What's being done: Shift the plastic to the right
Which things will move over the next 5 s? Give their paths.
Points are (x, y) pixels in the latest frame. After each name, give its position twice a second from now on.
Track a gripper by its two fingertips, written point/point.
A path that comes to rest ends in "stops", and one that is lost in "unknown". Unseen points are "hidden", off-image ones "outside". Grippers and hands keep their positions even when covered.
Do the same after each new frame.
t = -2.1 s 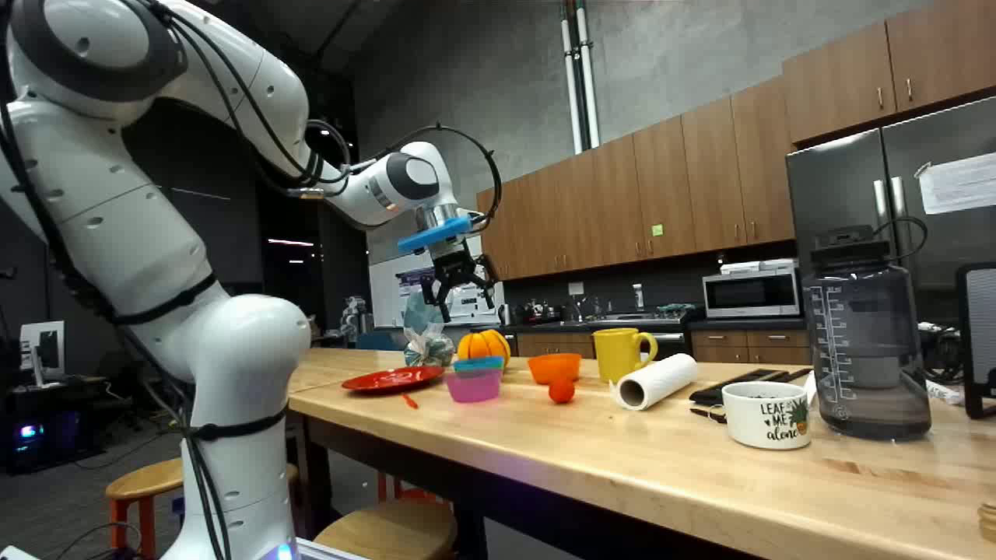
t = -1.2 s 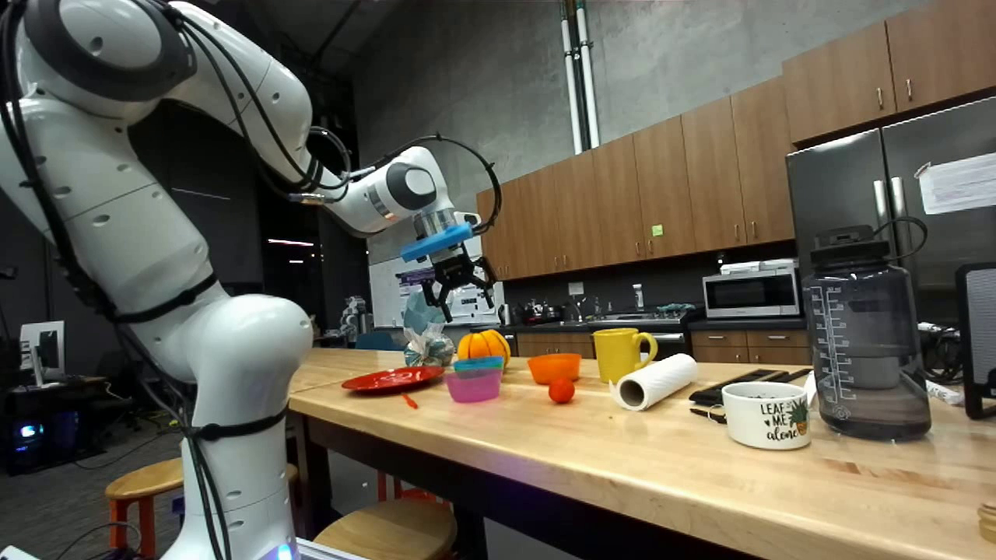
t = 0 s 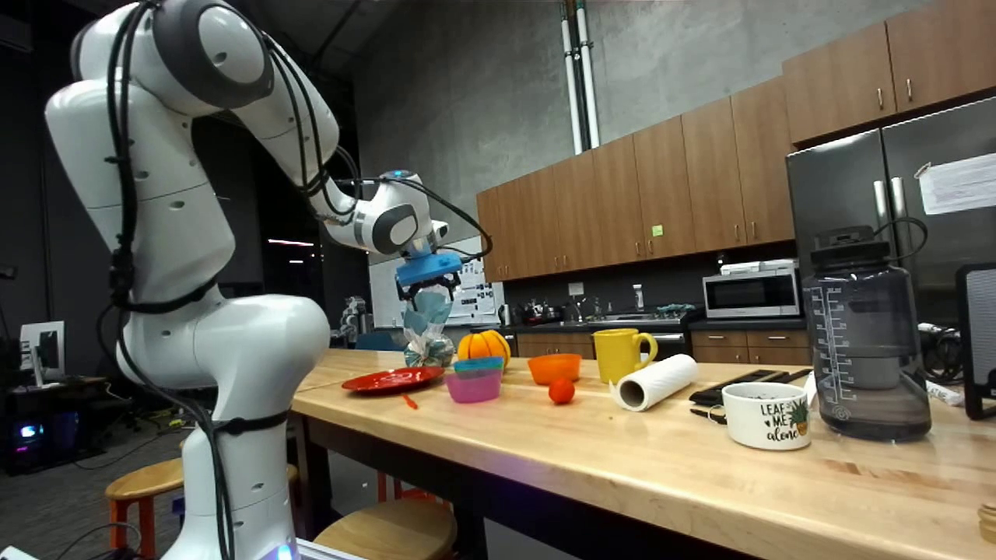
gripper: (451, 300)/(418, 309) (435, 305)/(403, 313) (433, 309)/(402, 316) (446, 312)/(416, 319) (451, 314)/(421, 321) (466, 322)/(438, 333) (446, 309)/(429, 315) (433, 305)/(433, 305) (435, 291)/(431, 292) (430, 283)/(412, 288) (432, 296)/(402, 300)

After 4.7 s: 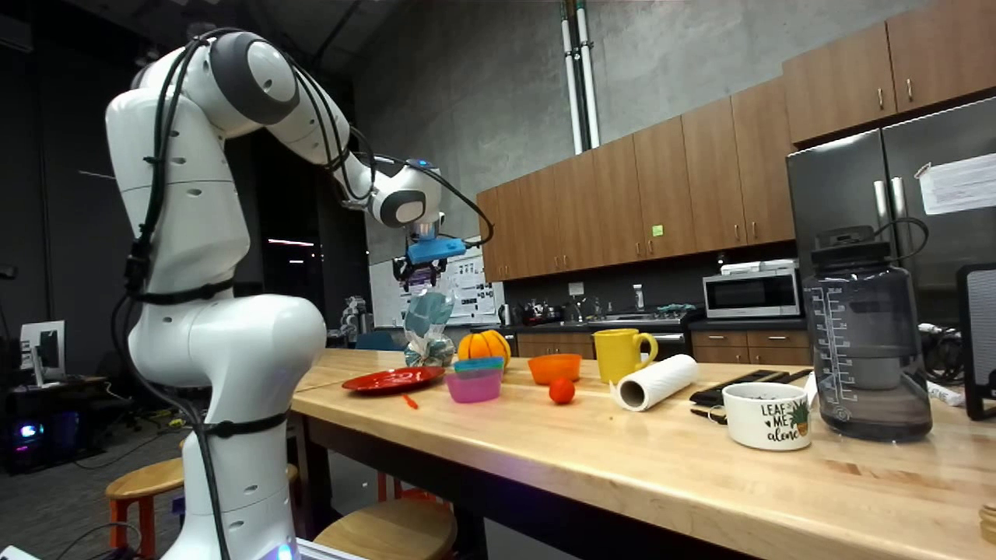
plastic bread bag: (428, 331) (428, 331) (428, 331) (431, 332) (438, 332) (445, 330) (452, 327) stops
gripper: (431, 285)/(407, 290) (430, 301)/(400, 304) (419, 312)/(404, 313) (418, 315)/(418, 315) (429, 310)/(429, 310) (439, 300)/(439, 300) (453, 290)/(450, 291) (471, 276)/(451, 285) (453, 256)/(429, 275) (436, 278)/(416, 294) (440, 314)/(422, 328)

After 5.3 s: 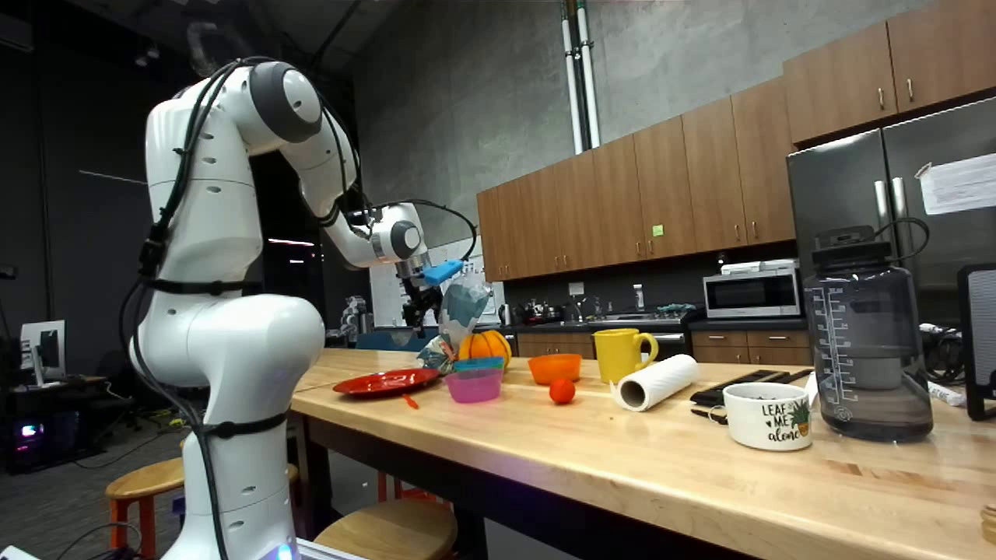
plastic bread bag: (454, 325) (456, 327) (458, 328) (459, 324) (467, 306) (477, 285) (493, 268) (519, 259) (540, 250) (557, 250) (576, 256)
gripper: (440, 323)/(423, 337) (455, 336)/(443, 350) (459, 344)/(454, 350) (457, 342)/(457, 342) (460, 321)/(460, 321) (465, 291)/(465, 291) (483, 270)/(483, 270) (514, 263)/(513, 263) (544, 258)/(543, 258) (569, 258)/(569, 258) (595, 259)/(594, 260)

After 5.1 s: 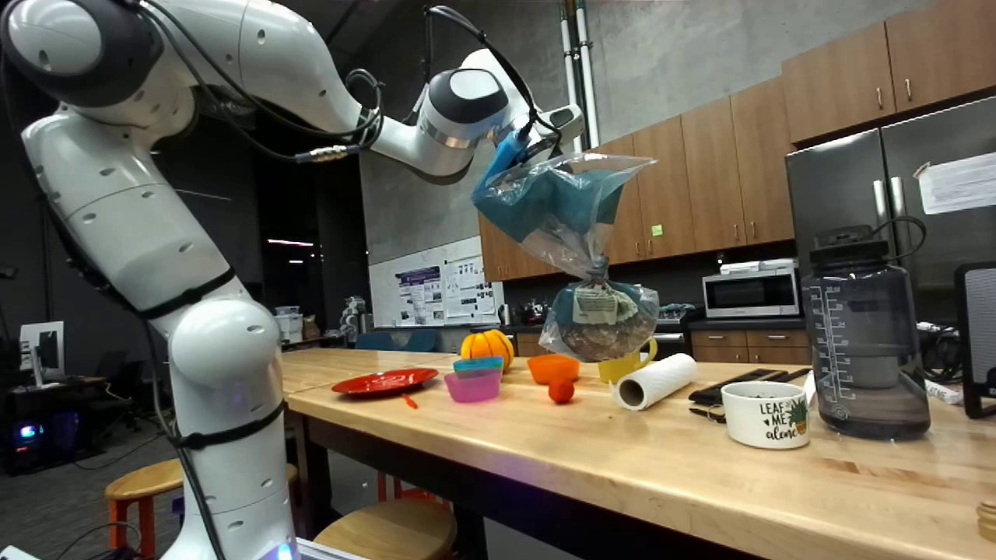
plastic bread bag: (579, 257) (604, 275) (607, 288) (607, 301) (609, 305) (612, 307) (610, 310) (608, 311) (615, 312) (629, 314) (638, 314)
gripper: (599, 260)/(598, 260) (623, 280)/(622, 280) (620, 294)/(620, 295) (615, 299)/(609, 305) (622, 281)/(599, 305) (630, 251)/(596, 285) (616, 248)/(578, 277) (589, 256)/(549, 278) (578, 251)/(537, 271) (554, 251)/(512, 265) (526, 262)/(488, 272)

